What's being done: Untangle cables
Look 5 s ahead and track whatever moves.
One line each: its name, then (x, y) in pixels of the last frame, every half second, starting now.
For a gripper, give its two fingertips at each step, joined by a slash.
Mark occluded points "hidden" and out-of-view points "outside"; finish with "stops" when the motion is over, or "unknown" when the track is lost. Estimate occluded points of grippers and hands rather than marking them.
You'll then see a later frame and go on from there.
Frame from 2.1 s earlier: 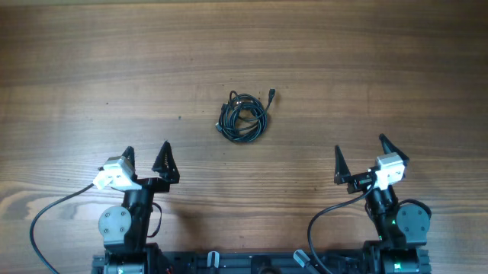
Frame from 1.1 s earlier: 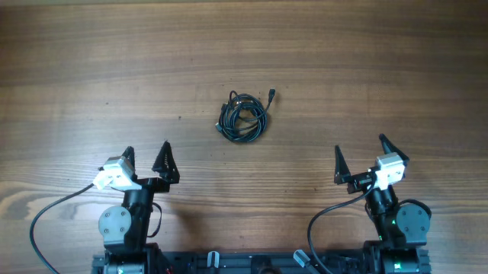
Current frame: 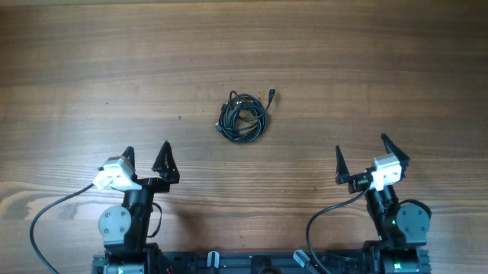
robot's left gripper: (132, 147)/(165, 142) (132, 147)/(165, 142) (131, 146)/(165, 141) (135, 142)/(170, 142) (128, 143)/(168, 145) (131, 121)/(171, 121) (168, 113)/(211, 121) (212, 96)/(250, 106) (212, 89)/(240, 93) (216, 113)/(238, 117) (221, 116)/(237, 119)
robot's right gripper: (338, 146)/(380, 135) (336, 147)/(378, 135) (327, 153)/(366, 136) (322, 154)/(360, 133) (321, 145)/(359, 118) (318, 128)/(353, 96) (313, 95)/(342, 72) (312, 102)/(340, 82) (314, 100)/(343, 84) stops

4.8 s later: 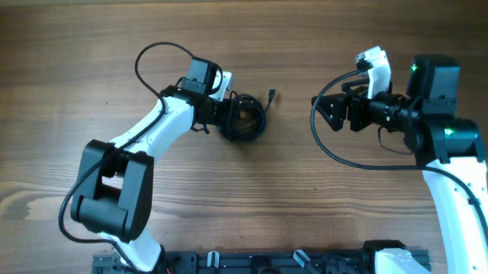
tangled black cables: (243, 117) (244, 117) (230, 82) (226, 74) (220, 65) (219, 54) (234, 65) (250, 79) (255, 83) (257, 88) (260, 84)
robot's left gripper: (219, 113)/(239, 117) (227, 118)/(236, 119) (215, 80)/(216, 80) (208, 83)/(208, 82) (208, 76)/(208, 76) (214, 65)/(214, 65) (206, 69)/(206, 69) (230, 80)/(230, 80) (243, 91)/(243, 91) (242, 91)/(243, 91) (239, 93)/(239, 93)
robot's right gripper: (314, 101)/(342, 87) (313, 100)/(340, 88) (304, 93)/(326, 85) (260, 91)/(272, 90) (263, 86)/(272, 86) (258, 78)/(264, 72) (268, 90)/(275, 87) (265, 89)/(272, 84) (239, 91)/(250, 85) (240, 80)/(250, 77) (248, 75)/(249, 74)

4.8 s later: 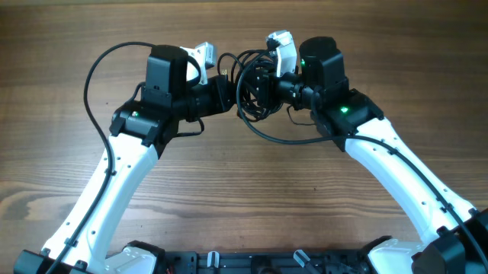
tangled black cables: (256, 84) (268, 84) (270, 83) (251, 88) (238, 112) (211, 141) (212, 141) (211, 142) (214, 138) (216, 128) (209, 113)
robot's left gripper: (241, 91)/(241, 91) (239, 93)/(239, 93) (242, 91)/(242, 91) (236, 77)/(236, 77) (222, 113)/(222, 113) (189, 139)/(219, 125) (210, 140)/(236, 142) (211, 155)/(234, 160) (231, 162)/(231, 162) (232, 114)/(232, 114) (220, 96)/(220, 95)
robot's right gripper: (241, 78)/(242, 77) (291, 63)/(291, 63) (347, 77)/(347, 77) (313, 82)/(317, 82) (306, 88)/(318, 91) (310, 87)/(324, 90) (309, 87)/(325, 91) (309, 89)/(325, 93) (309, 89)/(325, 93) (303, 85)/(318, 86) (267, 90)/(278, 89)

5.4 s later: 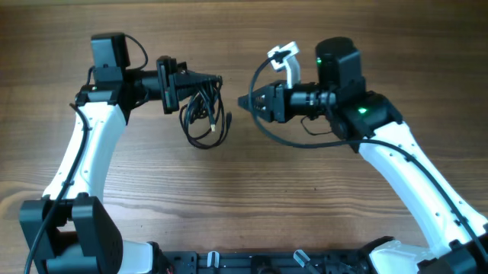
tangled black cables: (204, 110) (203, 108) (202, 107) (214, 108) (214, 102) (214, 106) (219, 112) (220, 113) (222, 112) (217, 110) (210, 108)
robot's left gripper: (215, 82)/(215, 80) (214, 77)/(214, 76) (213, 75)/(213, 74) (216, 74)/(216, 73) (213, 75)/(213, 74) (213, 83)/(213, 82) (216, 85)/(216, 84) (220, 86)/(220, 85) (224, 88)/(224, 87) (225, 87)/(225, 86) (205, 90)/(205, 89)
robot's right gripper: (240, 103)/(246, 99) (208, 117)/(213, 109) (201, 106)/(206, 100) (230, 100)/(232, 98) (263, 93)/(263, 92) (242, 107)/(254, 96) (223, 104)/(236, 89) (225, 87)/(235, 79) (223, 71)/(236, 63) (268, 53)/(271, 52) (352, 42)/(362, 43)

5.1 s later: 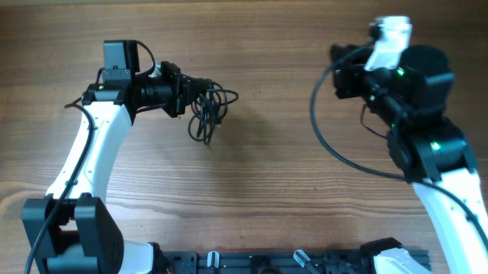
tangled black cables: (208, 108) (221, 107) (222, 107) (222, 106) (222, 104) (222, 103) (222, 103) (223, 102) (207, 115) (216, 93) (228, 77)
robot's left gripper: (209, 86)/(209, 85) (219, 83)/(219, 82) (220, 78)/(220, 77) (219, 77)/(219, 76) (219, 77)/(219, 76) (220, 78)/(220, 77) (220, 78)/(220, 77) (221, 78)/(221, 77) (209, 97)/(209, 96) (219, 80)/(219, 79) (224, 68)/(224, 68)
robot's right gripper: (326, 51)/(340, 49) (267, 87)/(278, 81) (237, 102)/(244, 91) (235, 90)/(245, 80) (235, 80)/(245, 70) (242, 75)/(253, 65) (237, 75)/(244, 72) (274, 64)/(274, 64) (391, 50)/(392, 50) (293, 78)/(303, 80) (264, 76)/(267, 77)

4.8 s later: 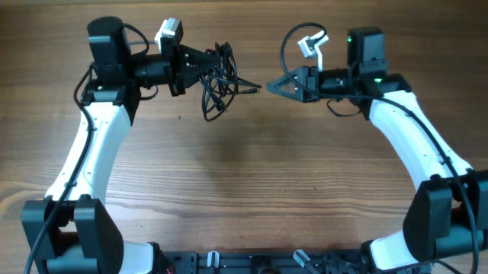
tangled black cables: (221, 80) (239, 72) (249, 76) (249, 78) (249, 78) (247, 74) (248, 75) (237, 110) (242, 121) (250, 120) (255, 121)
robot's left gripper: (219, 64)/(219, 63) (234, 75)/(234, 75) (245, 80)/(244, 80) (244, 81)/(244, 82) (244, 81)/(244, 82) (244, 80)/(244, 80) (235, 71)/(235, 71) (219, 103)/(221, 102) (174, 126)/(206, 111) (185, 122)/(218, 109) (206, 142)/(233, 131)
robot's right gripper: (268, 87)/(272, 88) (264, 73)/(267, 76) (261, 72)/(265, 73) (269, 73)/(272, 72) (258, 88)/(261, 86) (273, 70)/(273, 70) (355, 51)/(355, 51) (337, 66)/(337, 67) (325, 68)/(325, 68) (356, 97)/(365, 103) (345, 96)/(376, 110)

